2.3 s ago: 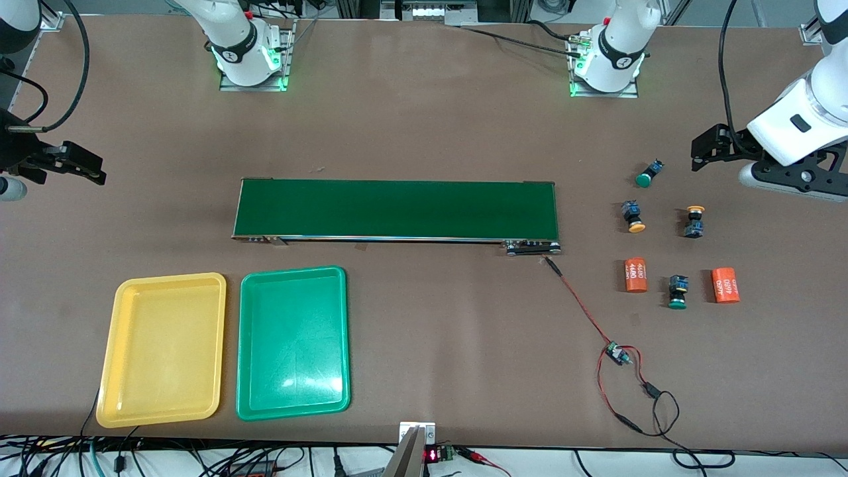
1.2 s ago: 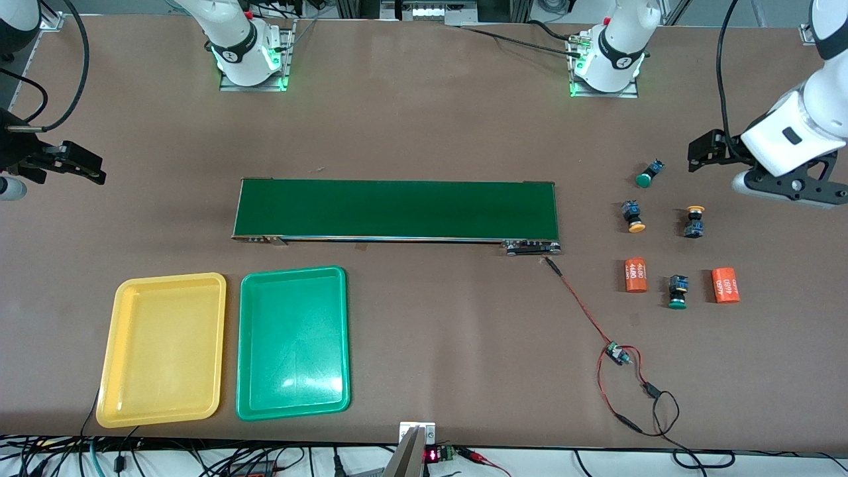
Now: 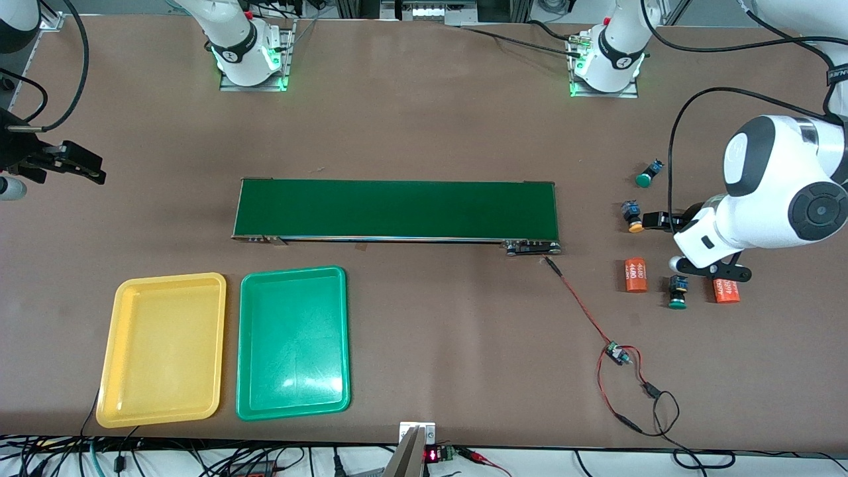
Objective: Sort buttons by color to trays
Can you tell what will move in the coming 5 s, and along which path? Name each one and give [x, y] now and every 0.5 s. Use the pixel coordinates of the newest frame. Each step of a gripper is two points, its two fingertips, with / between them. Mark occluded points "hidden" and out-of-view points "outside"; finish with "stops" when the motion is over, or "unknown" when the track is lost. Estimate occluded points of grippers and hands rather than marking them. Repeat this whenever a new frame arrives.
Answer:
orange cylinder: [636, 274] [636, 274] [636, 274] [636, 274] [636, 274] [590, 259] [553, 238] [520, 219] [514, 214] [507, 208] [501, 206]
robot's left gripper: [647, 225]/[689, 231] [639, 244]/[679, 249] [629, 279]/[666, 284] [626, 276]/[653, 280] [627, 274]/[646, 277] [584, 250]/[602, 260] [532, 218]/[542, 235] [524, 210]/[529, 228] [519, 201]/[525, 233] [535, 195]/[556, 228] [563, 209]/[601, 224]

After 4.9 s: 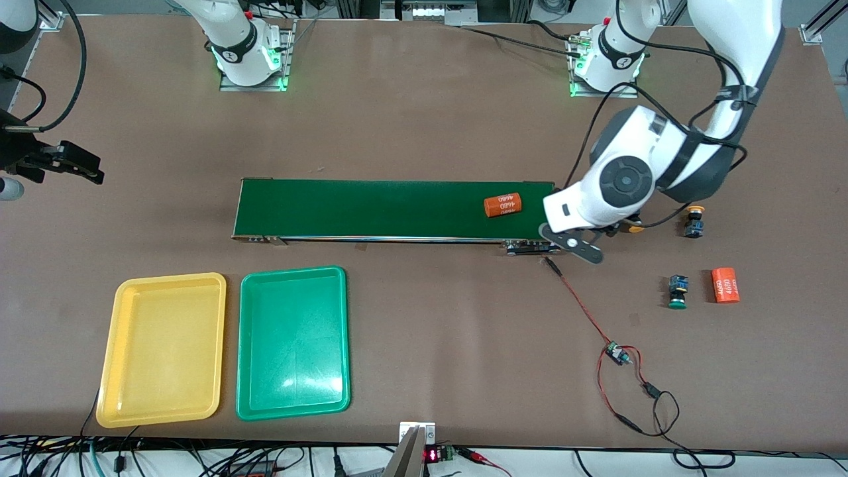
orange cylinder: [502, 204] [496, 211] [488, 209] [479, 206] [472, 208] [463, 208] [454, 208] [447, 208] [439, 207] [430, 207] [421, 207]
yellow push button: [633, 216] hidden hidden [633, 216] [633, 216] [633, 216] hidden hidden hidden [517, 200] [510, 200]
robot's left gripper: [557, 208]/[593, 227] [580, 212]/[620, 214] [611, 211]/[649, 209] [612, 212]/[646, 209] [612, 209]/[643, 208] [621, 209]/[633, 208] [616, 210]/[629, 210] [543, 190]/[556, 190] [518, 189]/[530, 189] [510, 196]/[539, 195] [541, 208]/[581, 203]
robot's right gripper: [44, 178]/[99, 180] [44, 178]/[99, 180] [44, 178]/[99, 180] [45, 177]/[99, 178] [45, 176]/[100, 178] [48, 176]/[100, 178] [49, 174]/[101, 176] [51, 164]/[102, 167] stops

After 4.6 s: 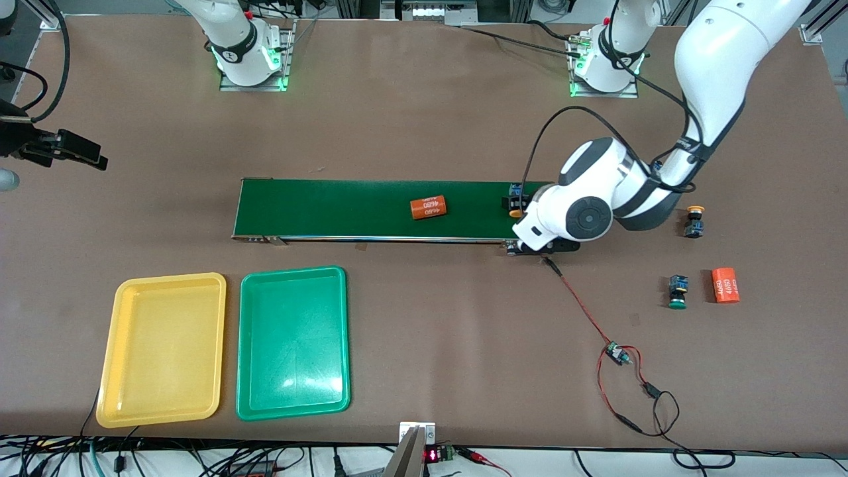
orange cylinder: [428, 207] [419, 207] [411, 207] [403, 207] [395, 207] [386, 207] [378, 207] [370, 207] [362, 207] [352, 207] [344, 207]
yellow push button: [515, 200] [508, 200] [500, 200] [492, 200] [484, 200] [476, 200] [467, 200] [460, 200] [450, 200] [442, 200] [434, 200]
robot's left gripper: [511, 199]/[545, 197] [558, 216]/[598, 210] [624, 244]/[667, 243] [661, 267]/[702, 273] [663, 279]/[702, 287] [664, 280]/[684, 285] [666, 282]/[680, 285] [627, 261]/[640, 264] [562, 219]/[576, 222] [523, 203]/[535, 205] [508, 198]/[530, 201]
robot's right gripper: [52, 162]/[103, 166] [50, 162]/[102, 165] [50, 162]/[102, 165] [51, 167]/[103, 170] [58, 172]/[108, 175] [63, 174]/[113, 178] [80, 176]/[129, 178] [108, 177]/[157, 177] [174, 181]/[221, 178] [244, 184]/[288, 176] [297, 187]/[339, 184]

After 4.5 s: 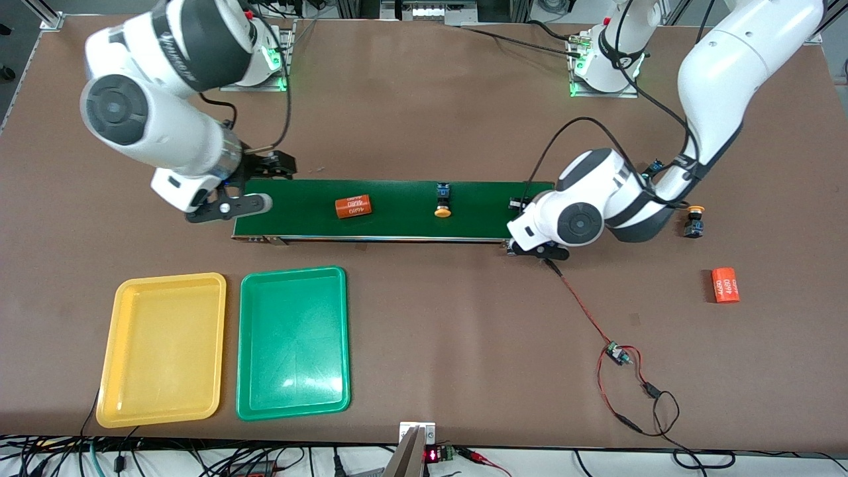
orange cylinder: [352, 207] [344, 207] [335, 207] [327, 207] [317, 206] [308, 205] [299, 205] [290, 205] hidden hidden [262, 205]
yellow push button: [443, 200] [434, 200] [426, 200] [419, 200] hidden hidden hidden hidden hidden hidden hidden
green push button: hidden hidden hidden [496, 211] [487, 210] [479, 209] [469, 209] [460, 209] [452, 209] [443, 209] [434, 209]
robot's left gripper: [524, 203]/[537, 205] [509, 198]/[529, 201] [515, 199]/[553, 204] [582, 220]/[622, 218] [641, 243]/[683, 243] [694, 270]/[736, 274] [717, 288]/[757, 295] [712, 291]/[740, 297] [711, 287]/[731, 292] [657, 262]/[676, 272] [582, 227]/[594, 244]
robot's right gripper: [241, 185]/[285, 177] [295, 186]/[337, 183] [345, 193]/[385, 191] [368, 199]/[405, 198] [377, 202]/[413, 200] [387, 193]/[421, 190] [382, 195]/[407, 194] [391, 199]/[403, 198] [336, 231]/[350, 233] [248, 266]/[261, 269] [182, 291]/[196, 289]

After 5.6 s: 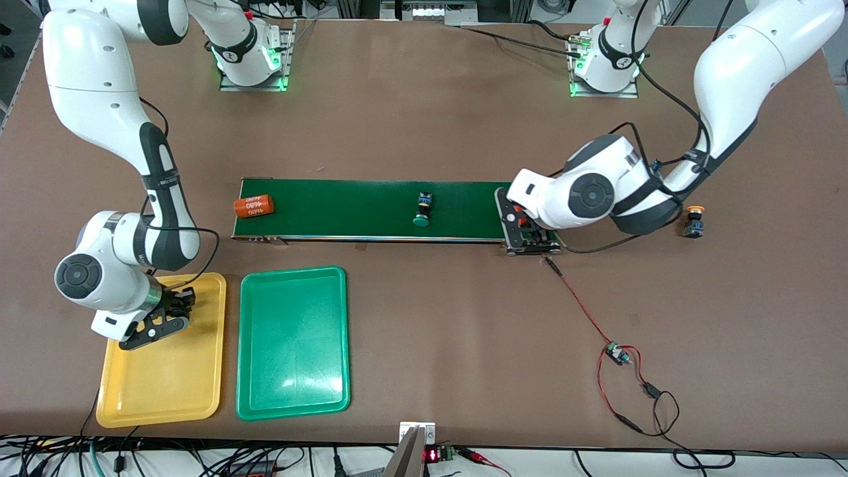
orange cylinder: [253, 205] [245, 209] [236, 211] hidden [201, 241] [201, 241] [201, 241] [201, 241] [201, 241] [201, 241] hidden
green push button: [423, 209] [414, 209] [405, 209] [397, 209] [387, 209] [379, 209] hidden hidden hidden [342, 237] [309, 272]
orange cylinder: [522, 216] [505, 211] [497, 209] [488, 209] [479, 209] [472, 209] [463, 209] [454, 208] [446, 208] [437, 208] [428, 208]
yellow push button: [694, 221] [694, 221] [694, 221] hidden [694, 221] [694, 221] [694, 221] [694, 221] [694, 221] [692, 220] [658, 217]
robot's left gripper: [519, 204]/[524, 223] [502, 194]/[507, 220] [516, 190]/[526, 227] [569, 208]/[596, 242] [623, 224]/[660, 249] [669, 244]/[709, 253] [684, 237]/[724, 238] [685, 230]/[723, 233] [673, 223]/[708, 228] [677, 223]/[694, 226] [674, 221]/[687, 224]
robot's right gripper: [172, 312]/[185, 307] [171, 318]/[195, 309] [172, 304]/[209, 291] [223, 274]/[262, 268] [294, 240]/[334, 240] [350, 204]/[388, 208] [355, 206]/[391, 212] [358, 211]/[381, 215] [366, 214]/[380, 216] [343, 234]/[357, 238] [284, 276]/[299, 279]

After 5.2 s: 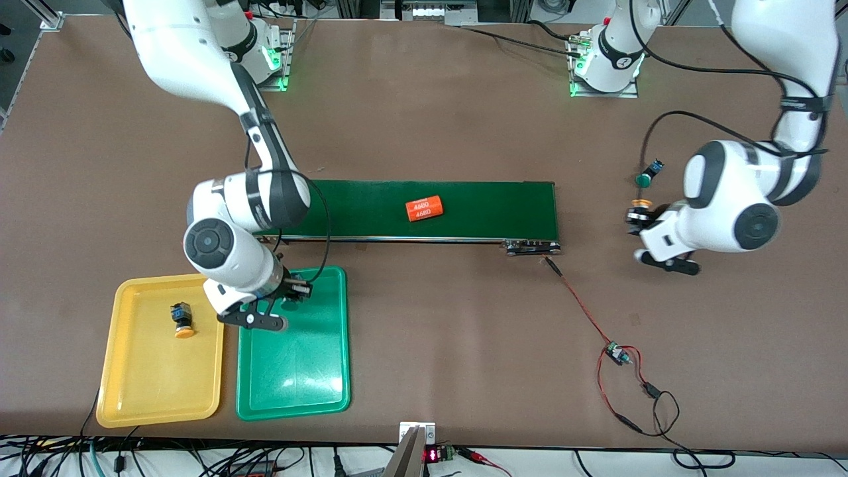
green push button: [292, 291] [284, 308] [277, 325] stops
orange cylinder: [424, 208] [415, 208] [406, 208] [397, 208] [389, 208] [379, 208] [370, 208] [361, 208] [352, 208] [344, 208] [338, 208]
yellow push button: [640, 216] [578, 210] [517, 204] [506, 207] [499, 207] [489, 207] [480, 207] [471, 207] [462, 207] [454, 207] [448, 207]
robot's left gripper: [626, 219]/[639, 222] [549, 208]/[561, 209] [509, 208]/[522, 208] [506, 212]/[538, 212] [572, 220]/[609, 212] [619, 193]/[658, 192] [623, 161]/[659, 169] [630, 161]/[661, 175] [635, 163]/[661, 177] [642, 165]/[652, 171] [652, 173]/[663, 179]
robot's right gripper: [284, 297]/[299, 299] [273, 328]/[287, 329] [267, 332]/[281, 333] [257, 323]/[289, 324] [232, 308]/[271, 312] [169, 285]/[213, 293] [141, 271]/[186, 281] [173, 257]/[215, 266] [154, 256]/[197, 266] [142, 255]/[186, 266] [162, 252]/[206, 261]

